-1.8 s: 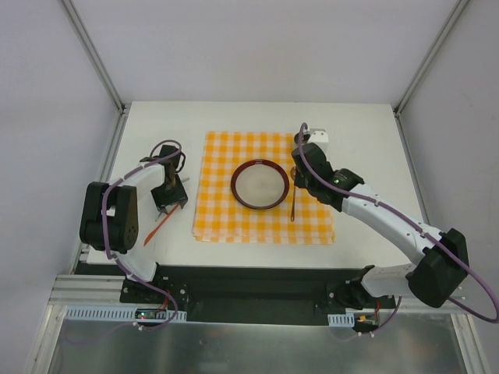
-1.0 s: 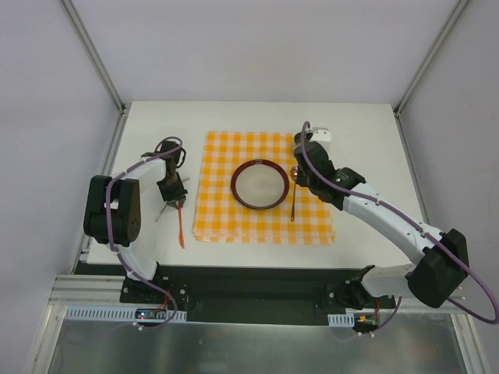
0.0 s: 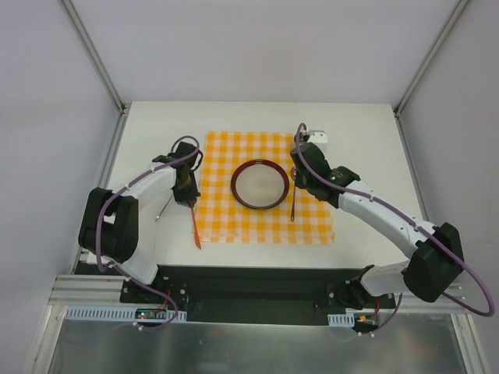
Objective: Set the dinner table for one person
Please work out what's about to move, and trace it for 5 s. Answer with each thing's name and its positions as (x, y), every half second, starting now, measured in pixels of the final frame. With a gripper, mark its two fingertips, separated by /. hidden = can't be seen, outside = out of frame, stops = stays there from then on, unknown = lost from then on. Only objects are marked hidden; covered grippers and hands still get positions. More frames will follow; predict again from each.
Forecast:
orange plastic knife: (195, 225) (210, 213) (230, 208) (245, 208) (258, 210) (264, 215) (265, 215) (270, 215) (271, 217) (274, 217) (275, 218)
robot's left gripper: (192, 204)/(192, 204) (209, 189)/(210, 188) (233, 184)/(233, 184) (254, 185)/(255, 185) (263, 188)/(264, 188) (271, 193)/(271, 193) (273, 195)/(273, 195) (277, 194)/(278, 195) (279, 196)/(280, 196) (282, 199)/(284, 200) (281, 200)/(286, 201)
robot's right gripper: (302, 176)/(305, 176) (302, 182)/(305, 183) (305, 188)/(308, 188) (309, 186)/(313, 186) (314, 185)/(318, 186) stops

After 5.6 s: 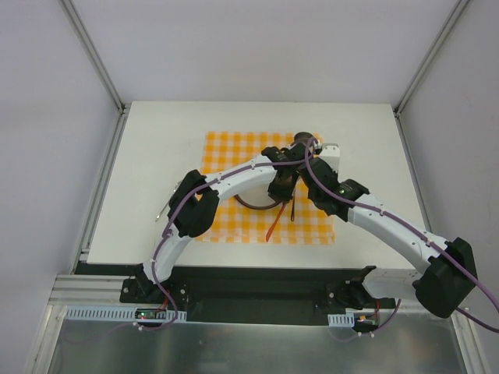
robot's left gripper: (280, 201)/(285, 203) (259, 199)/(264, 200) (234, 207)/(240, 208) (226, 203)/(232, 203) (206, 195)/(211, 195) stops
robot's right gripper: (318, 188)/(322, 188) (309, 201)/(313, 200) (286, 204)/(294, 203) (281, 200)/(291, 199) (290, 199)/(300, 200) (282, 207)/(291, 209) (277, 210)/(284, 213) (279, 215)/(285, 217) (280, 216)/(285, 218) (278, 214)/(283, 216) (282, 215)/(282, 215)

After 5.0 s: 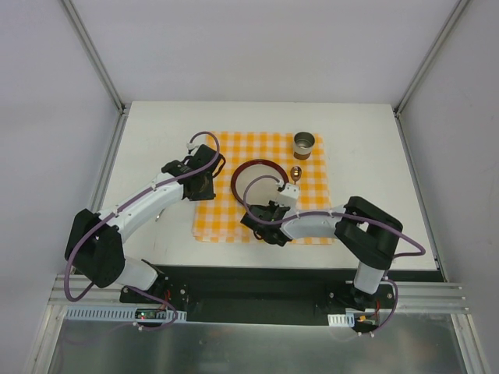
robot's right gripper: (282, 214)/(282, 214) (295, 191)/(295, 191) (319, 187)/(320, 187) (316, 193)/(316, 193) (308, 191)/(309, 194) (305, 186)/(309, 191) (313, 160)/(320, 162) (331, 170)/(337, 170) (315, 180)/(321, 181) (331, 173)/(336, 175) (345, 159)/(350, 162)

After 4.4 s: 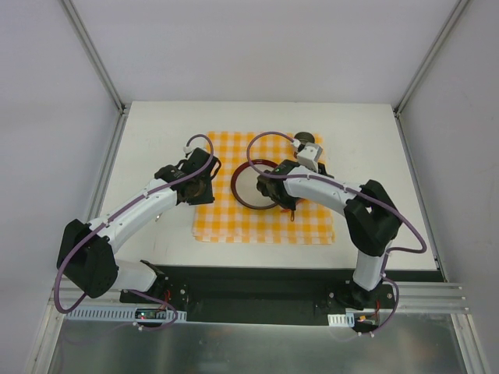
robot's right gripper: (328, 174)/(333, 176) (343, 161)/(348, 164) (359, 136)/(364, 140) (378, 122)/(383, 127) (387, 126)/(399, 131) (338, 138)/(354, 136) (333, 155)/(348, 150) (334, 182)/(349, 179) (323, 185)/(337, 184) (315, 189)/(325, 188) (313, 179)/(317, 178)

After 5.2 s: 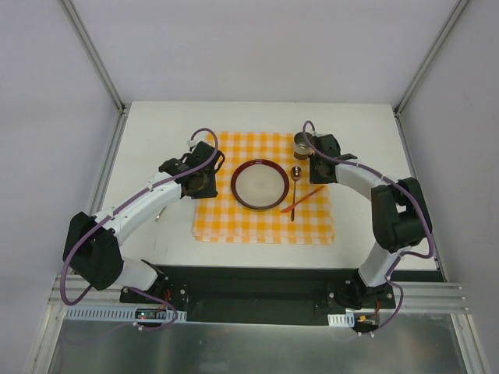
orange plastic knife: (302, 199) (302, 199) (302, 200) (302, 202) (302, 203) (303, 203) (303, 203) (304, 204) (305, 208) (305, 212) (305, 213)
robot's right gripper: (315, 180)/(315, 180) (320, 182)/(320, 182) (319, 186)/(320, 186) (322, 195)/(323, 195) (325, 202)/(325, 202) (323, 190)/(323, 190) (320, 194)/(321, 194) (323, 200)/(323, 200) (324, 206)/(324, 206) (320, 212)/(320, 212) (316, 213)/(321, 213)

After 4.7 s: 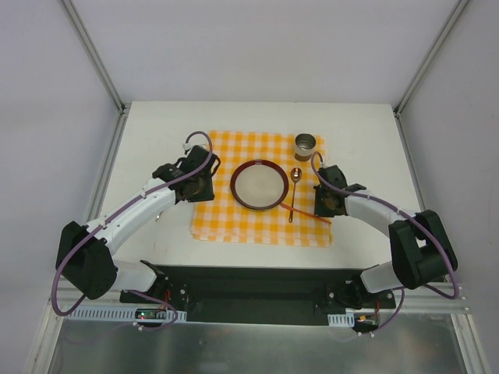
orange plastic knife: (305, 213) (305, 213) (305, 213) (305, 213) (305, 214) (304, 216) (306, 216) (309, 209) (311, 202) (316, 198) (316, 197)
robot's right gripper: (318, 214)/(318, 214) (315, 208)/(321, 208) (311, 212)/(317, 211) (304, 212)/(311, 211) (302, 215)/(309, 213) (303, 215)/(304, 215) (306, 215)/(307, 215) (309, 204)/(310, 204) (312, 200)/(312, 200) (317, 195)/(318, 195) (315, 197)/(321, 198)

